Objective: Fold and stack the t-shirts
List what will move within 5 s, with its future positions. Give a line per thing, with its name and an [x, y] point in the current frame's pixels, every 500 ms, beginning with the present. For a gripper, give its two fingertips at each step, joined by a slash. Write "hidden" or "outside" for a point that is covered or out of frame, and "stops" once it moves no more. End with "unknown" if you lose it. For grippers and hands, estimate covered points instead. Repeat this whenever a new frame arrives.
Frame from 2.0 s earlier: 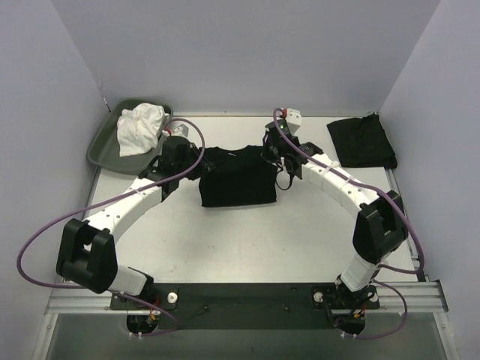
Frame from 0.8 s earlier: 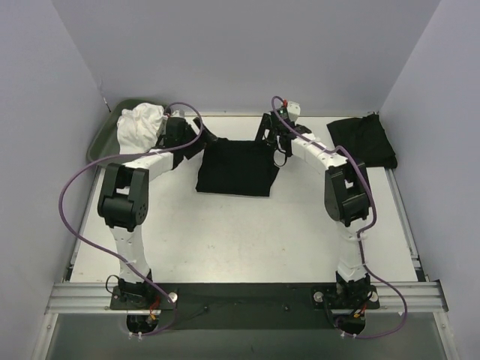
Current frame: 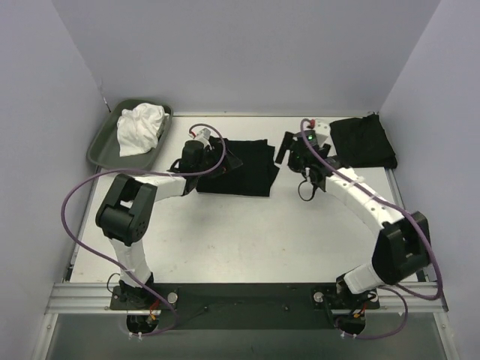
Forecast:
black t-shirt: [237, 167] [236, 169] [232, 181] [227, 192] stops
folded black t-shirt: [362, 142] [362, 142] [362, 142] [362, 142] [359, 143] [343, 153] [315, 191] [307, 204] [308, 203] [307, 200] [293, 191]
left gripper: [242, 164]/[223, 142] [244, 168]/[226, 147] [238, 186]/[219, 166] [232, 203]/[212, 182] [228, 203]/[206, 181] [225, 204]/[200, 183] [222, 209]/[194, 187] [228, 214]/[203, 192] [235, 218]/[213, 194] stops
right gripper: [277, 163]/[299, 172] [315, 143]/[336, 155] [331, 139]/[347, 149] [344, 134]/[357, 144] [336, 131]/[352, 146] [325, 143]/[344, 162] [295, 197]/[319, 209] [292, 204]/[315, 217] [297, 193]/[318, 207] [290, 190]/[314, 199] [273, 188]/[295, 188]

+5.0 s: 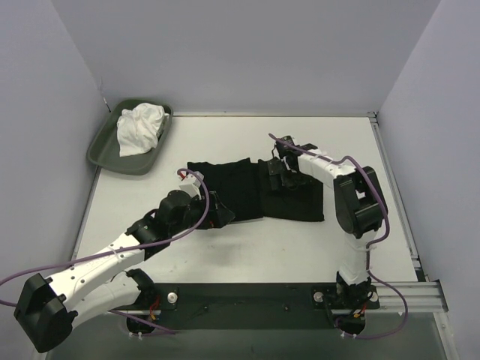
black t-shirt: [227, 192] [227, 192] [227, 192] [227, 192] [227, 192] [226, 193] [222, 198] [216, 211] [214, 216] stops
left gripper: [235, 216]/[215, 192] [232, 211]/[215, 186] [209, 220]/[195, 195] [203, 219]/[190, 196] [204, 211]/[191, 189] [199, 207]/[189, 190] [192, 217]/[189, 213] [185, 232]/[183, 229] [182, 237]/[181, 234] stops
right gripper: [273, 188]/[295, 188] [266, 174]/[290, 181] [254, 189]/[276, 198] [250, 200]/[271, 208] [251, 203]/[271, 210] [251, 206]/[271, 212] [248, 207]/[268, 211] [230, 204]/[250, 204] [228, 200]/[244, 199] [234, 196]/[244, 196] [240, 191]/[244, 191]

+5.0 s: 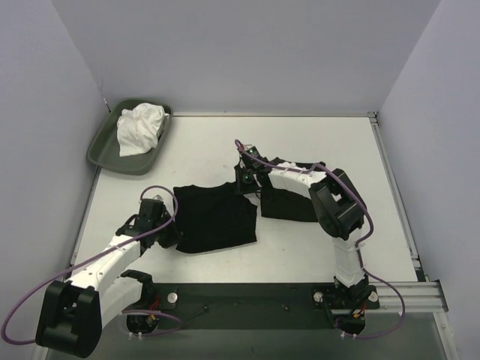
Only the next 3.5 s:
black t-shirt: [215, 218] [221, 194] [248, 184] [281, 183] [297, 185] [295, 187] stops
left gripper: [182, 238]/[181, 235] [190, 210]/[188, 207] [215, 199]/[213, 196] [248, 196]/[247, 193] [266, 196]/[265, 193] [267, 198]/[265, 189] [268, 199]/[265, 169] [257, 191]/[249, 160]
right gripper: [240, 192]/[244, 192] [248, 170]/[252, 170] [275, 160]/[278, 161] [310, 158]/[313, 160] [325, 158]/[328, 160] [320, 160]/[327, 165] [313, 160]/[333, 175] [306, 150]/[330, 163]

